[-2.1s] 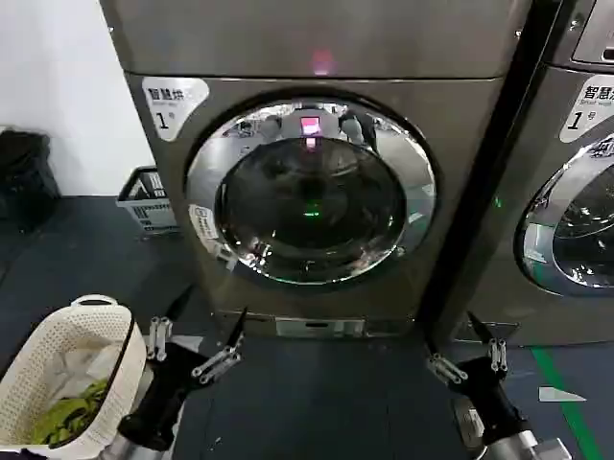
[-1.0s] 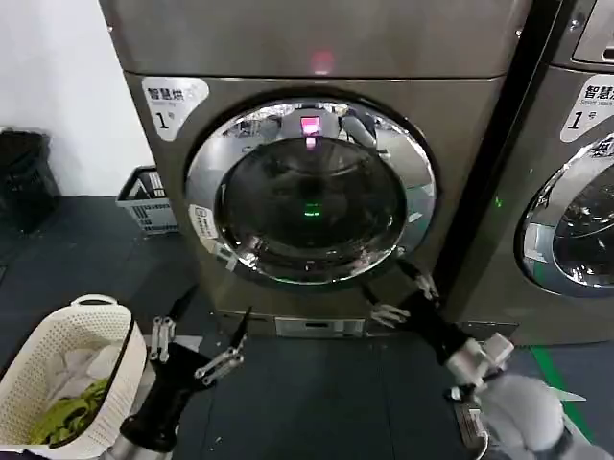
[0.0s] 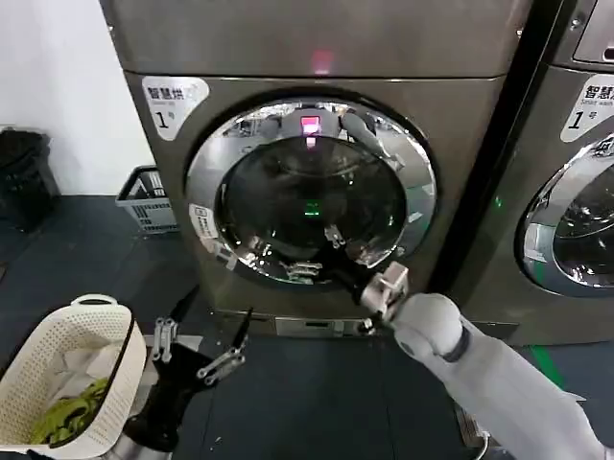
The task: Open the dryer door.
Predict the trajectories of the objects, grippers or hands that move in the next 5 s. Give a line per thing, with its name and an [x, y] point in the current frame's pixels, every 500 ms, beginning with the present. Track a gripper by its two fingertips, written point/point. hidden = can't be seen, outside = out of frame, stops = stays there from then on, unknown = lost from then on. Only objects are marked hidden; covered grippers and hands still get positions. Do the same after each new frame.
right gripper: [270, 249]/[308, 220] [246, 247]/[287, 219] [223, 248]/[263, 220] [206, 245]/[246, 218] [192, 239]/[231, 211] [181, 235]/[220, 206] [182, 235]/[219, 204] [187, 241]/[221, 208] [190, 248]/[221, 214] [185, 259]/[216, 220] [187, 279]/[214, 234]

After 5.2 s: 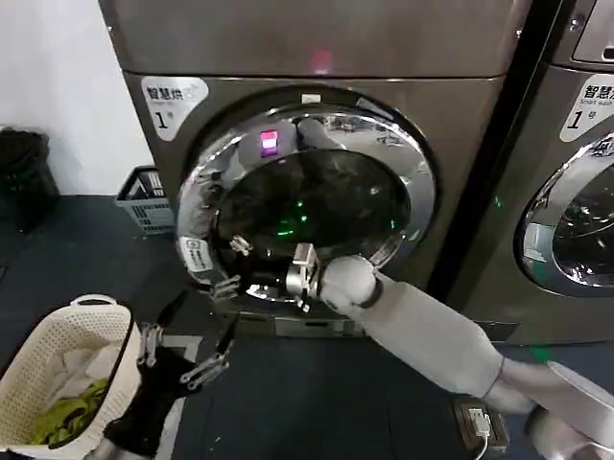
round dryer door with chrome rim and glass window: [307, 204] [306, 210] [304, 216] [304, 229] [308, 246] [320, 260] [344, 273] [424, 295] [518, 321] [528, 316] [539, 310]
left gripper: [187, 288]/[239, 314] [122, 281]/[177, 309] [57, 274]/[116, 303] [89, 255]/[142, 284] [148, 243]/[196, 277] [208, 256]/[246, 307] [248, 267]/[287, 327] [282, 270]/[321, 325] [315, 270]/[352, 318] [365, 268]/[402, 317] [416, 265]/[452, 317]
right gripper: [188, 287]/[214, 240] [192, 304]/[215, 252] [197, 321]/[216, 265] [195, 350]/[217, 288] [204, 382]/[232, 307] [246, 401]/[271, 323] [317, 378]/[332, 310] outside outside outside outside

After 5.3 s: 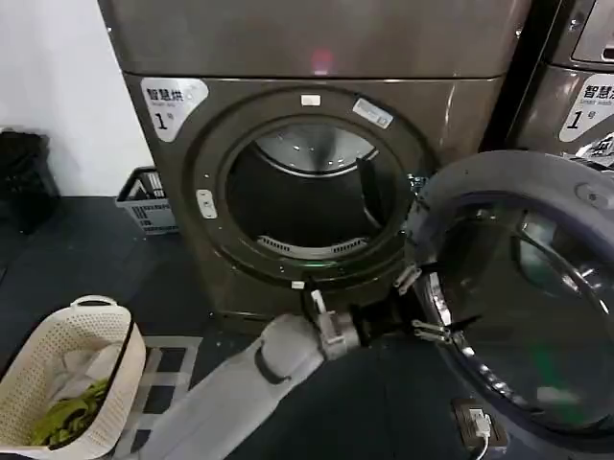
round dryer door with chrome rim and glass window: [545, 307] [548, 303] [555, 280] [555, 277] [555, 269] [555, 264] stops
left gripper: [446, 264]/[482, 316] [483, 267]/[512, 321] [491, 262]/[516, 312] [506, 262]/[531, 312] [517, 261]/[544, 310] [516, 266]/[543, 317] [461, 264]/[493, 323] [359, 252]/[398, 308] [213, 248]/[253, 265] [129, 275]/[165, 279] [96, 298]/[117, 300]

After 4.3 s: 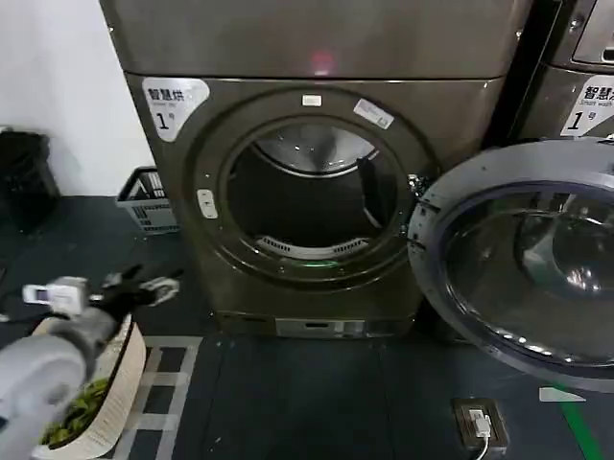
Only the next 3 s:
left gripper: [142, 265]/[184, 271] [109, 289]/[136, 292] [79, 311]/[105, 309] [54, 357]/[82, 332] [40, 371]/[64, 340] [37, 376]/[61, 346] [37, 381]/[61, 350]

